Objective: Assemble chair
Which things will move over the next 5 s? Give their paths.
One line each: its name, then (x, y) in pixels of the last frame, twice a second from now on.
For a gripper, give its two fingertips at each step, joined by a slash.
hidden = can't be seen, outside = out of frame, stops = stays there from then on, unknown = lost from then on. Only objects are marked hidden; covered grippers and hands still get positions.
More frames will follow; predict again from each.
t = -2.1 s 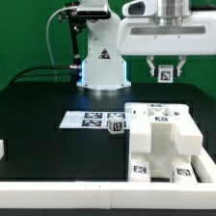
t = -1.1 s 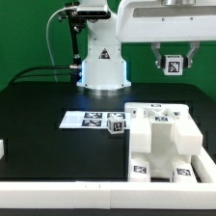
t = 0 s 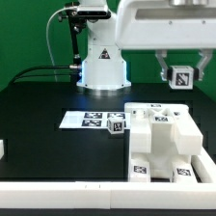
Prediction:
white cube nut with tags: (181, 78) (183, 87) (184, 96) (185, 104) (183, 106) (183, 107) (183, 108) (184, 108) (186, 107) (188, 107) (188, 108)
gripper: (173, 79)/(191, 79) (175, 87)/(195, 86) (176, 97)/(195, 97) (175, 105)/(194, 105) (175, 109)/(193, 109) (174, 110)/(193, 110) (174, 109)/(193, 110) (175, 109)/(193, 110) (177, 109)/(194, 111) (173, 108)/(200, 112) (164, 108)/(204, 112)

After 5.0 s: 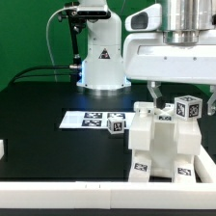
white cube nut with tags: (188, 108) (189, 108) (190, 108) (191, 108) (191, 109) (193, 108) stops
white chair assembly: (164, 142) (164, 142) (165, 142) (168, 142) (169, 143) (170, 142) stops
gripper: (164, 108)/(204, 112) (173, 109)/(214, 109) (179, 110)/(205, 109) (183, 110)/(201, 111) (185, 109)/(199, 113) (190, 110)/(199, 114) (185, 108)/(206, 116) (178, 109)/outside (174, 110)/(214, 110) (185, 109)/(203, 111) (187, 108)/(202, 111)

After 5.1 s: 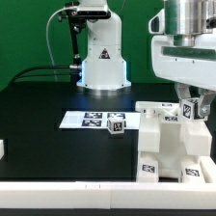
gripper: (189, 109)/(201, 112) (192, 109)/(197, 113) (183, 108)/(201, 116) (175, 109)/(211, 115) (174, 115)/(211, 116) (187, 115)/(202, 117) (191, 115)/(200, 119) (197, 115)/(200, 119) (185, 111)/(207, 122) (179, 109)/(214, 117) (177, 113)/(213, 116)

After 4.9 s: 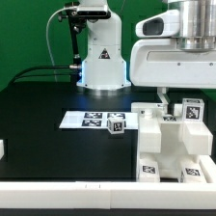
gripper: (174, 113)/outside (186, 114)/(203, 116) (188, 113)/(199, 117) (192, 113)/(195, 117) (194, 112)/(192, 117) (194, 112)/(193, 117) (193, 106)/(202, 117) (187, 105)/(214, 115) (174, 111)/(214, 116) (175, 111)/(213, 118) (178, 113)/(211, 120)

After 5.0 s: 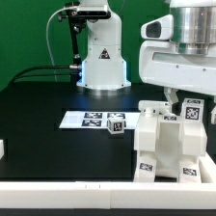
white cube nut with tags: (193, 110) (192, 111) (188, 112) (183, 113) (178, 114) stops
white chair assembly: (169, 142) (168, 142) (167, 143) (166, 144) (164, 146) stops
gripper: (178, 113)/(211, 120) (186, 115)/(202, 119) (183, 117)/(195, 121) (181, 119)/(187, 124) (180, 118)/(184, 125) (179, 116)/(186, 126) (171, 91)/(181, 96) (166, 91)/(179, 95) (158, 83)/(180, 86) (140, 84)/(172, 83) (130, 84)/(165, 82)

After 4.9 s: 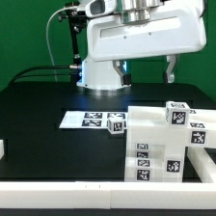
white cube nut with tags: (116, 126) (116, 126) (116, 126) (116, 126) (116, 126) (116, 126) (116, 126) (113, 126) (109, 127) (109, 128) (110, 128)
gripper: (130, 84)/(165, 82) (119, 87)/(155, 83) (116, 89)/(150, 84) (107, 104)/(139, 102) (102, 111)/(133, 110) (101, 119)/(131, 119) (101, 122)/(128, 123) (108, 122)/(120, 123) (109, 122)/(110, 122) (108, 117)/(117, 116) (98, 118)/(124, 115)

